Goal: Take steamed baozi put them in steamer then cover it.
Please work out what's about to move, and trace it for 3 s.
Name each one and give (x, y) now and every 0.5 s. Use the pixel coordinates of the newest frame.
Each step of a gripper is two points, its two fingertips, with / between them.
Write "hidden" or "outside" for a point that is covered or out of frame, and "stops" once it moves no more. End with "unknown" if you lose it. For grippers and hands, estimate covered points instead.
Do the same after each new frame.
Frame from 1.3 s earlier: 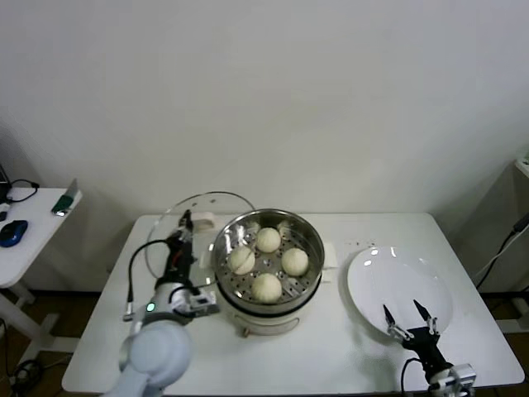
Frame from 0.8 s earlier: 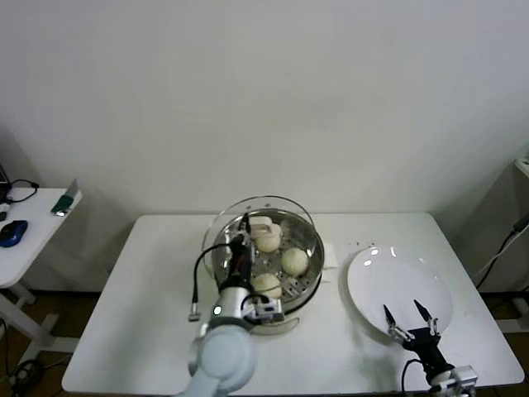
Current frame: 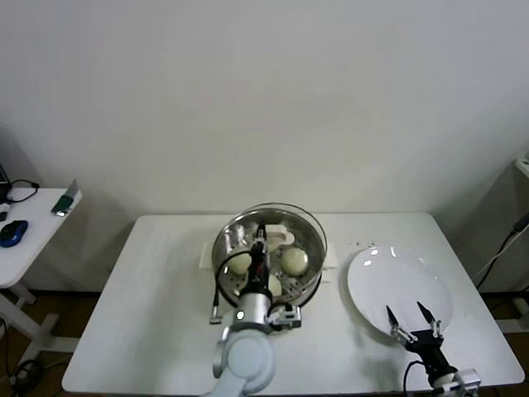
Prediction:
robot's left gripper: (262, 223)/(263, 225) (263, 229)/(263, 231) (260, 230)/(260, 232) (262, 227)/(264, 238) (253, 227)/(264, 252) (184, 230)/(217, 248) (128, 271)/(167, 276)

